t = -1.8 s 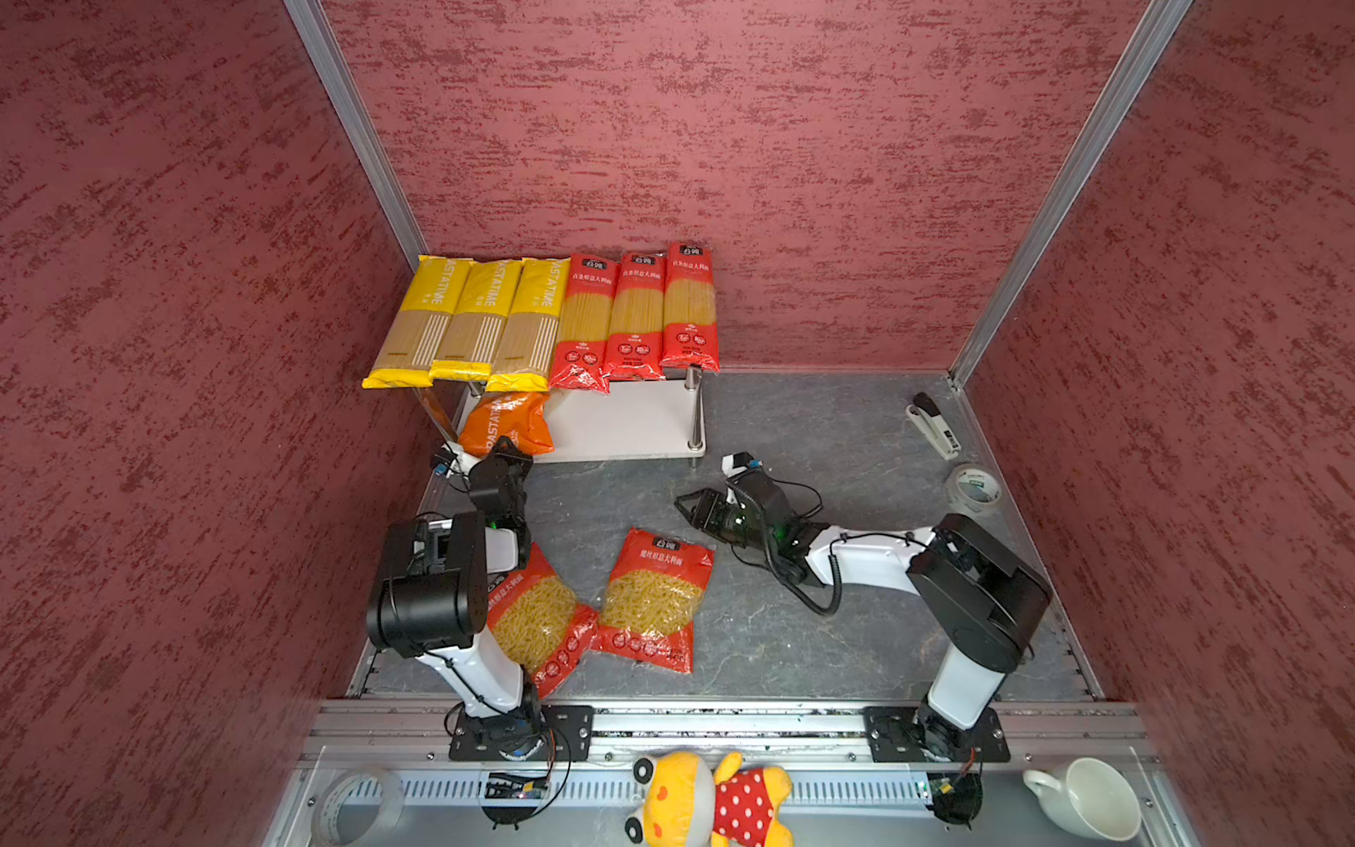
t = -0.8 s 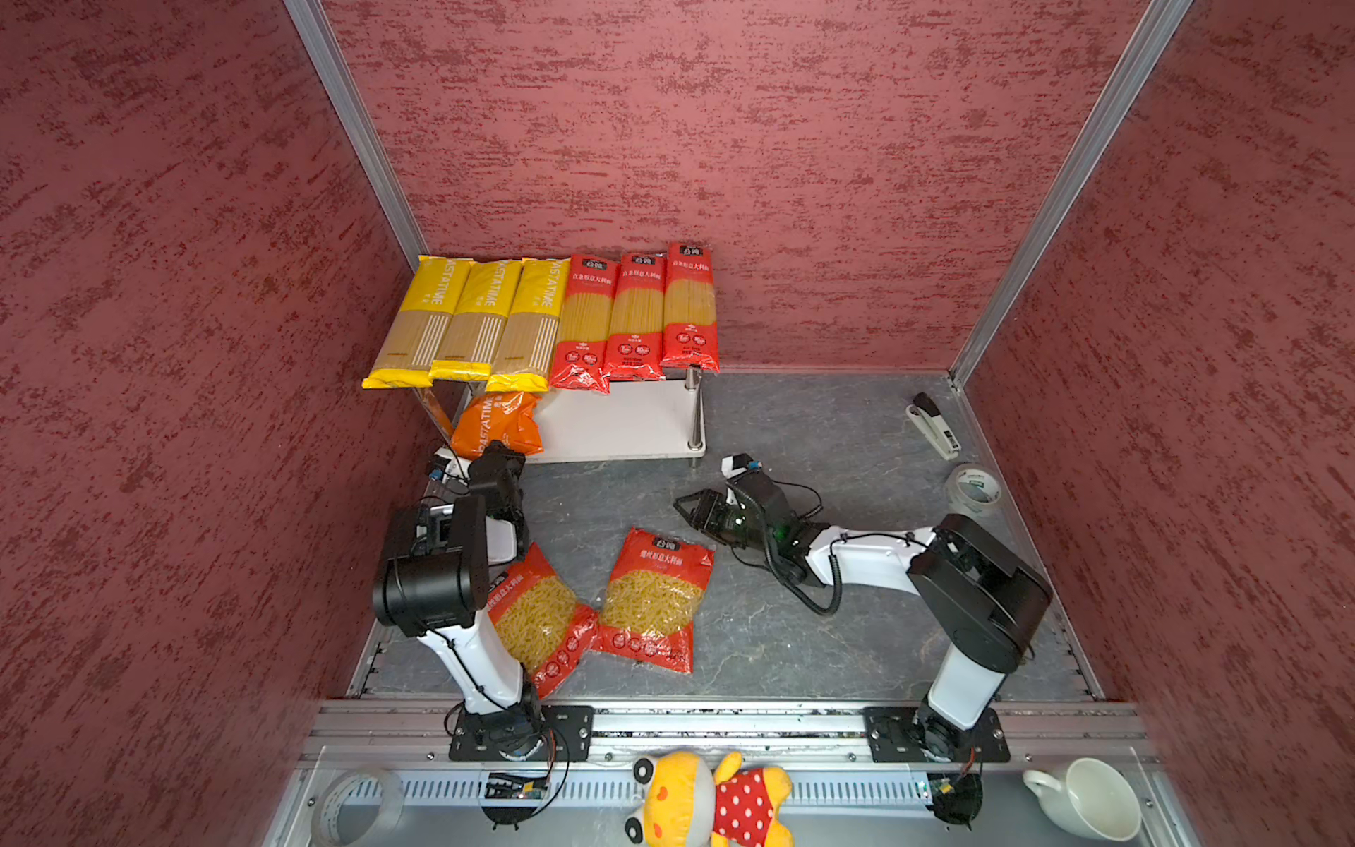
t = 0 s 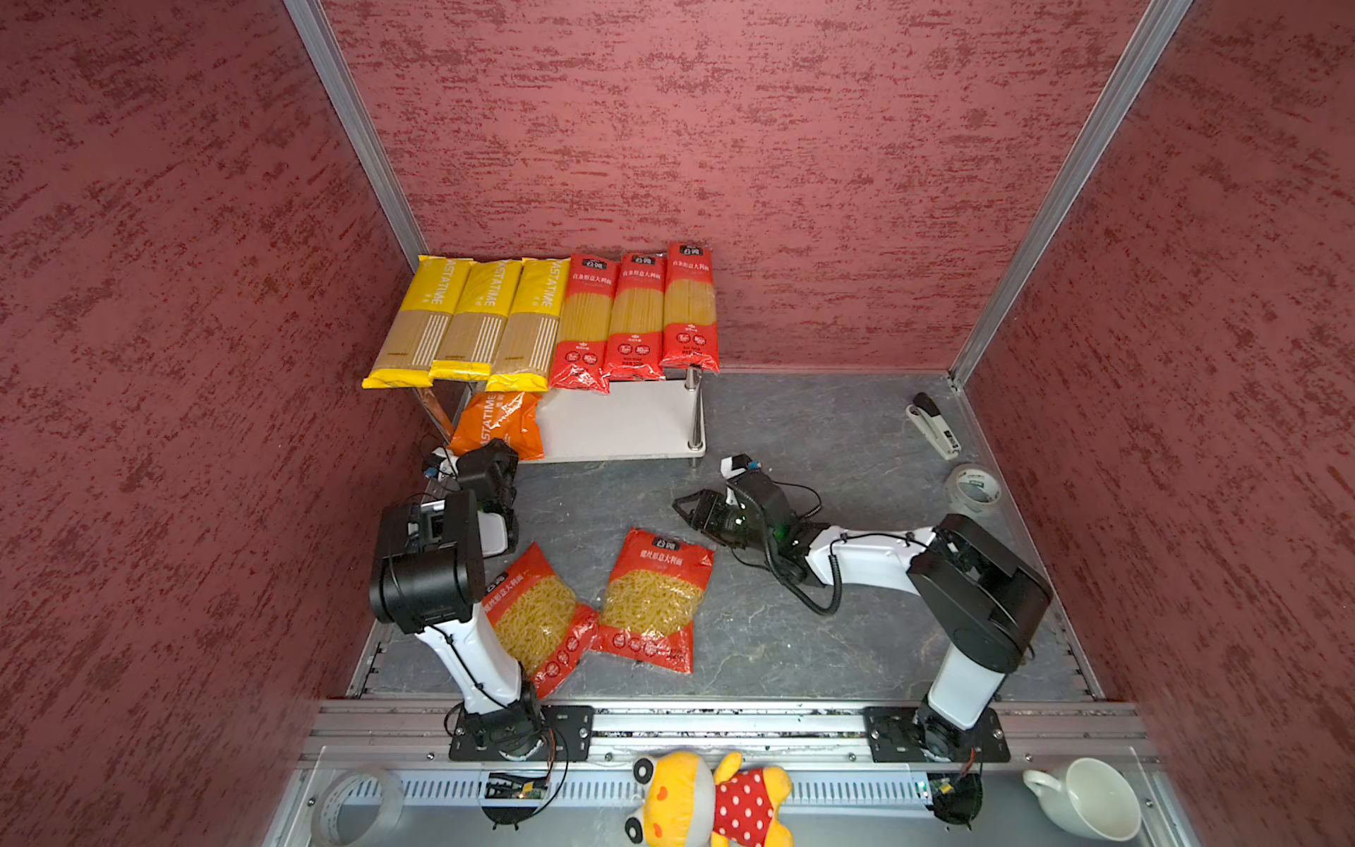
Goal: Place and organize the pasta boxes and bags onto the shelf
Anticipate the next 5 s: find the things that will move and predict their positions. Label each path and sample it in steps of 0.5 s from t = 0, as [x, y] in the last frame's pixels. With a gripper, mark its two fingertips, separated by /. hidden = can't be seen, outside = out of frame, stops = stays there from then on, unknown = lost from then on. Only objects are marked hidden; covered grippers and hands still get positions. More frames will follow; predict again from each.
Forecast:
red macaroni bag: [654, 599] [654, 599] [654, 599] [654, 599] [654, 599] [648, 593] [668, 564] [677, 551] stops
robot's left gripper: [496, 451]/[498, 440] [493, 475]/[498, 448] [485, 516]/[491, 484] [545, 526]/[569, 502] [600, 558]/[629, 543] [594, 572]/[622, 555] [599, 566]/[628, 549] [617, 560]/[646, 544] [639, 550]/[665, 538] [632, 544]/[657, 530] [632, 562]/[660, 549]
robot's right gripper: [676, 503]/[690, 513] [676, 504]/[691, 513] [681, 513]/[697, 523] [700, 543]/[722, 549] [684, 567]/[706, 573] [683, 550]/[685, 551] [716, 507]/[730, 514] [722, 541]/[739, 551] [693, 534]/[711, 544] [692, 531]/[710, 540] [700, 541]/[720, 549]

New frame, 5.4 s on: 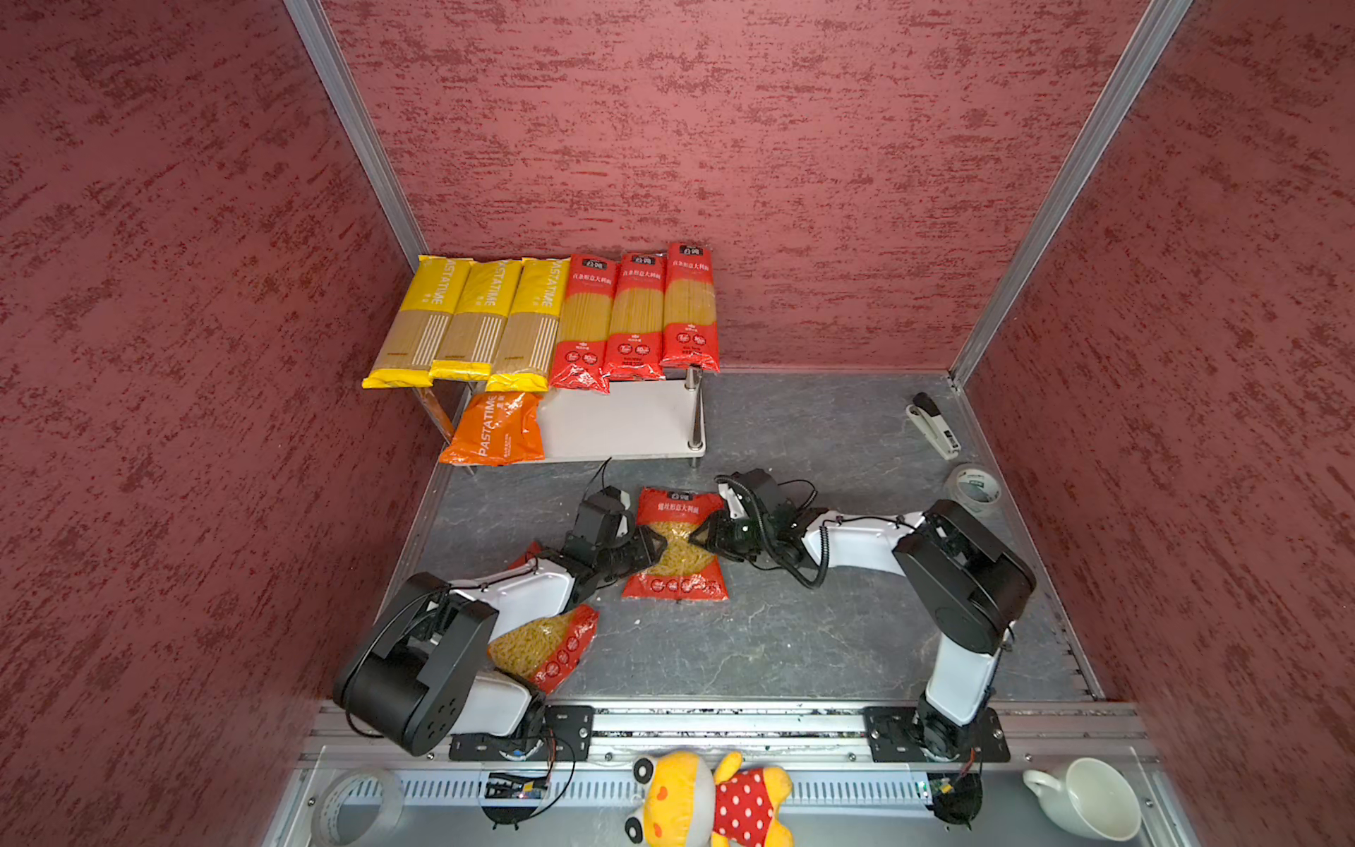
red macaroni bag: [677, 544] [660, 536] [631, 508] [608, 473] [597, 461] [592, 448] [594, 440] [592, 440] [592, 440] [591, 440] [593, 427]
robot's left gripper: [650, 550]/[667, 543] [642, 540]/[648, 538] [605, 515]/[608, 514] [581, 467]/[585, 466] [566, 455]/[569, 454] [572, 439]/[575, 438] [570, 434]/[574, 433] [569, 439]/[572, 437] [570, 441]/[572, 439] [576, 431]/[579, 430] [582, 407]/[584, 406]
robot's right gripper: [689, 541]/[701, 546] [676, 535]/[681, 537] [643, 501]/[646, 502] [621, 455]/[625, 455] [626, 453]/[641, 453] [664, 490]/[678, 492] [672, 512]/[687, 514] [628, 481]/[645, 488] [622, 483]/[639, 491] [624, 473]/[627, 474] [629, 446]/[631, 446]

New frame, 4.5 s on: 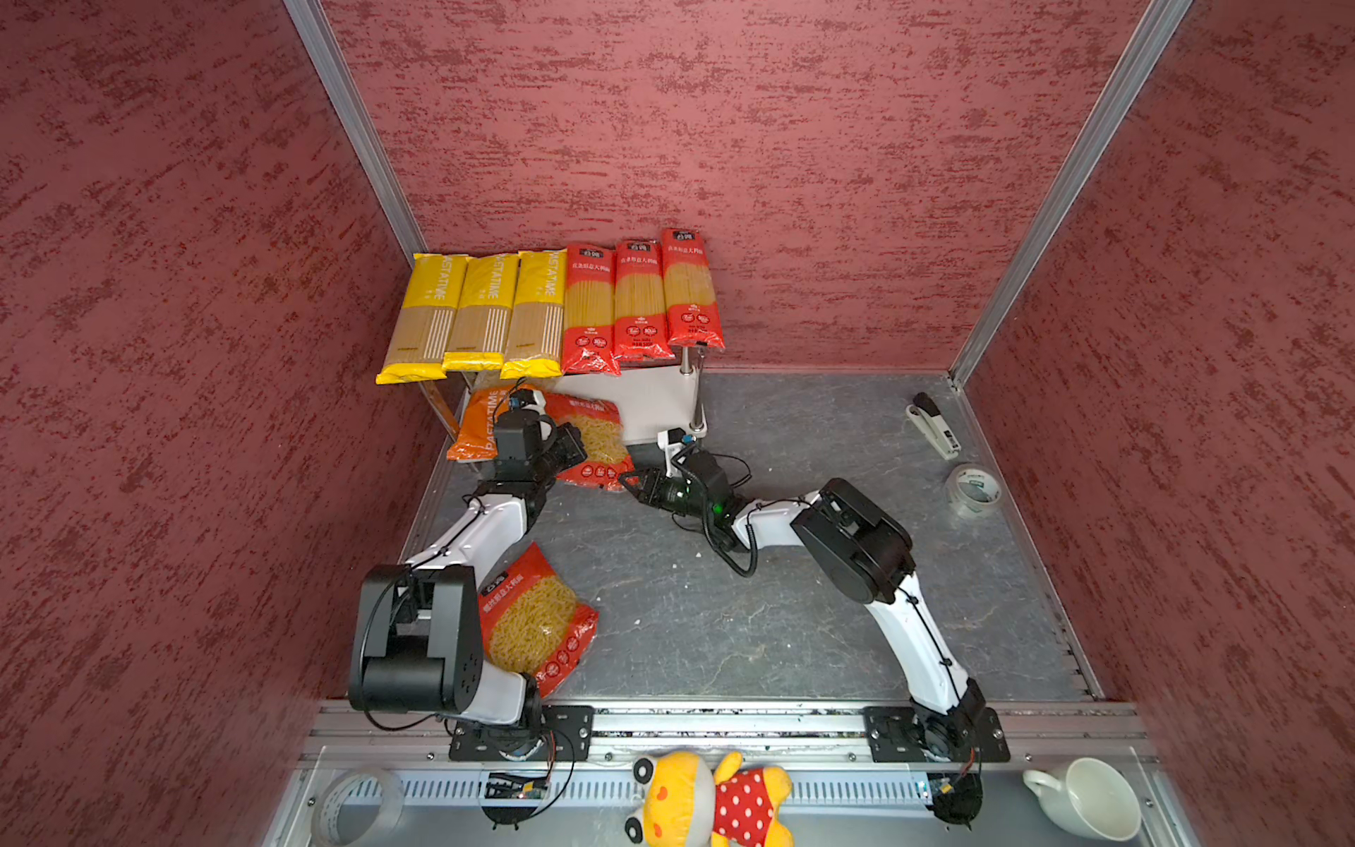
red macaroni bag: [591, 440] [593, 427] [595, 414] [588, 408] stops
robot's left gripper: [576, 431]/[579, 430] [582, 407]/[584, 406] [560, 403]/[574, 399] [549, 422]/[572, 414] [541, 455]/[565, 445] [544, 479]/[569, 468] [545, 506]/[571, 495] [545, 512]/[571, 501] [541, 518]/[567, 506] stops
robot's right gripper: [624, 473]/[627, 474] [629, 446]/[631, 446] [626, 420]/[628, 419] [612, 418]/[613, 418] [606, 428]/[607, 429] [611, 439]/[622, 441] [607, 404]/[624, 407] [596, 408]/[609, 407] [600, 425]/[619, 425] [618, 477]/[636, 478] [611, 572]/[627, 570]

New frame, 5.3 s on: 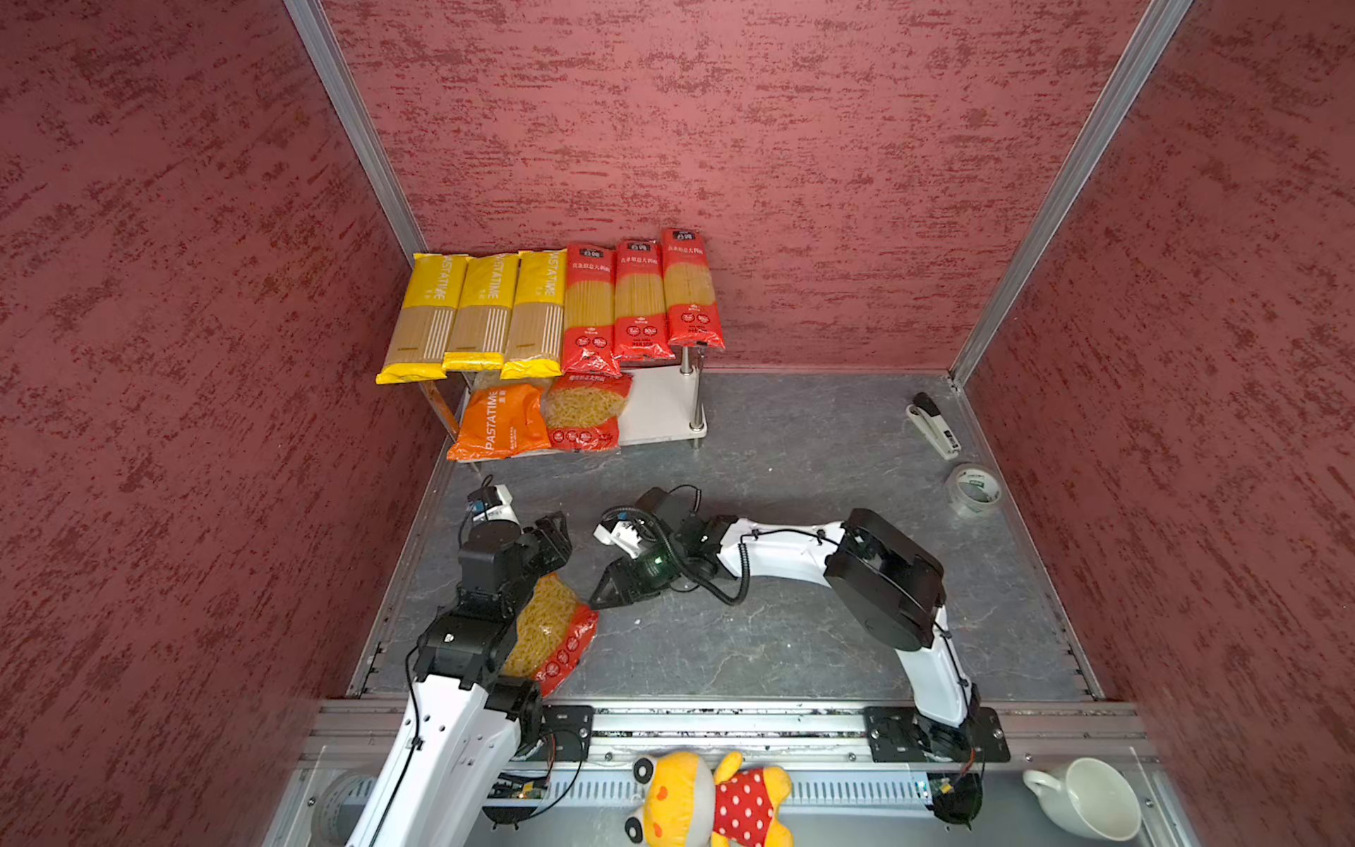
red macaroni bag: [531, 618] [534, 620] [536, 621] [540, 622] [548, 621] [570, 611] [621, 582] [658, 565] [661, 565] [663, 557] [667, 551]
robot's left gripper: [536, 530]/[563, 516] [536, 531]/[563, 517] [535, 533]/[562, 519] [535, 533]/[562, 519] [535, 532]/[562, 519] [536, 531]/[563, 518] [540, 531]/[566, 518] [583, 553]/[610, 541] [617, 598]/[647, 584] [630, 566]/[655, 551] [619, 549]/[646, 535]
robot's right gripper: [592, 604]/[608, 601] [578, 630]/[593, 623] [585, 630]/[590, 627] [592, 624]/[592, 624] [600, 607]/[600, 607] [614, 592]/[614, 592] [682, 556]/[682, 556] [707, 565]/[710, 565] [681, 536]/[698, 535] [676, 550]/[690, 551] [694, 540]/[717, 545]

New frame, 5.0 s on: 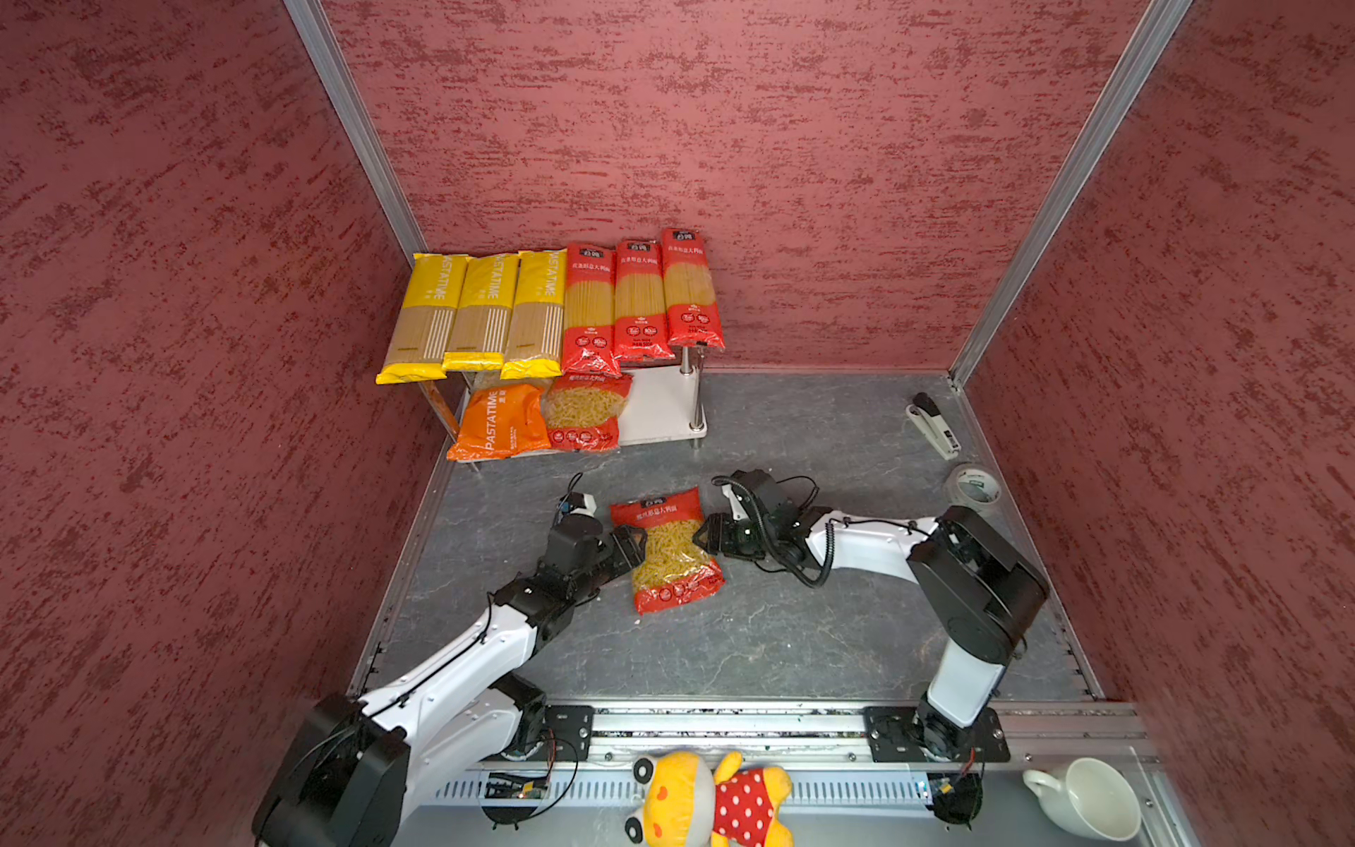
red macaroni bag: [667, 551] [667, 548] [667, 547] [665, 535] [655, 478] [649, 432] [649, 413] stops
robot's left gripper: [619, 549]/[646, 535] [638, 567]/[662, 557] [649, 556]/[657, 553] [652, 548]/[658, 547] [648, 497]/[652, 498] [631, 431]/[634, 432] [635, 410]/[638, 410] [635, 402]/[638, 402] [623, 400]/[638, 401] [608, 409]/[637, 409] [637, 463]/[669, 455]
robot's right gripper: [694, 540]/[717, 545] [675, 544]/[695, 548] [680, 543]/[685, 544] [680, 539]/[682, 539] [674, 490]/[676, 490] [658, 419]/[659, 418] [661, 399]/[665, 398] [671, 417]/[690, 412] [718, 453]/[737, 449] [730, 469]/[750, 467] [732, 471]/[752, 470]

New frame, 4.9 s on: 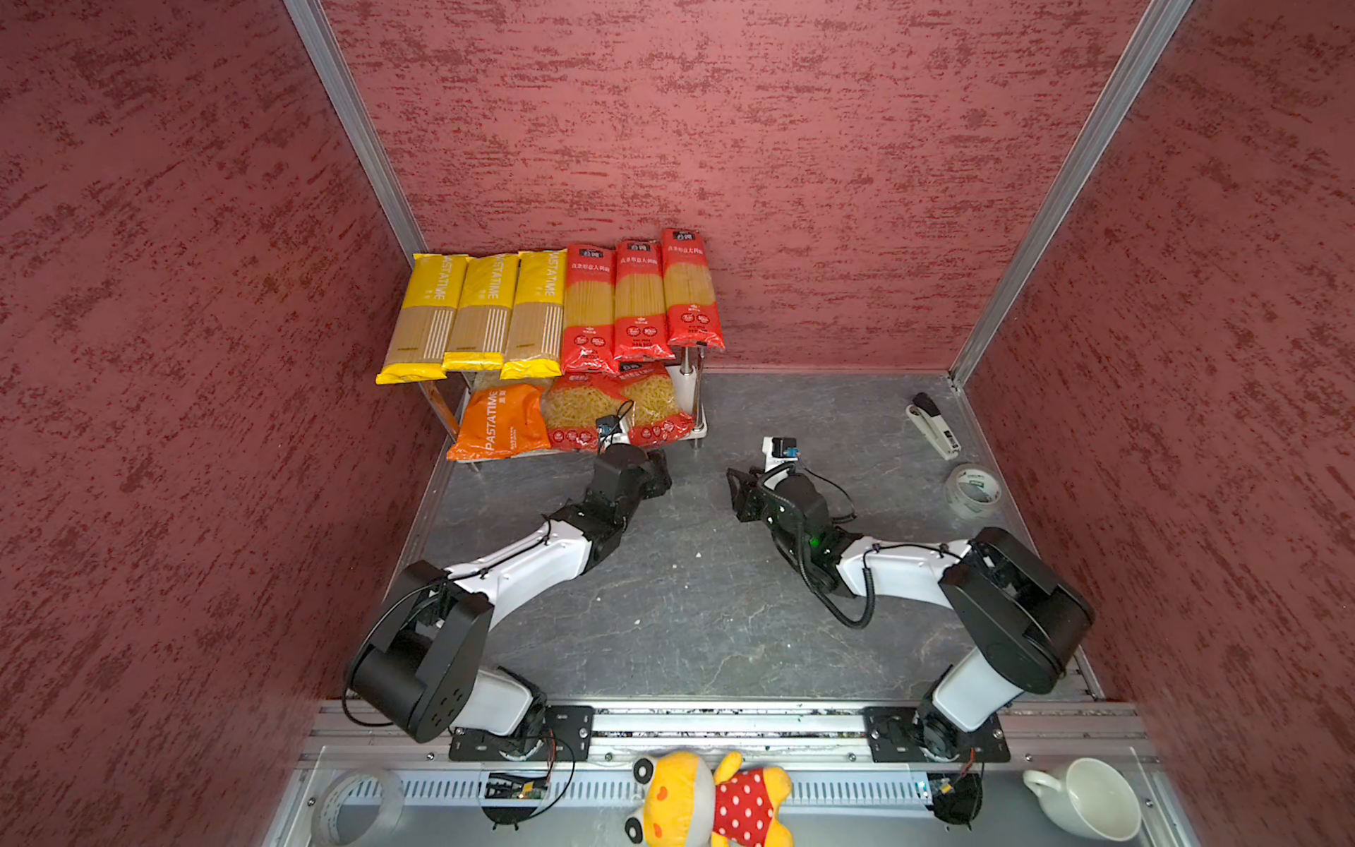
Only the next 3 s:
robot's left gripper: [630, 460]/[662, 452] [617, 465]/[658, 469] [502, 492]/[546, 483] [510, 489]/[552, 482] [525, 484]/[566, 480] [519, 472]/[568, 465] [518, 473]/[568, 465]
robot's right gripper: [730, 472]/[750, 471] [804, 447]/[827, 449] [902, 478]/[942, 489] [914, 475]/[954, 488] [902, 476]/[944, 486] stops

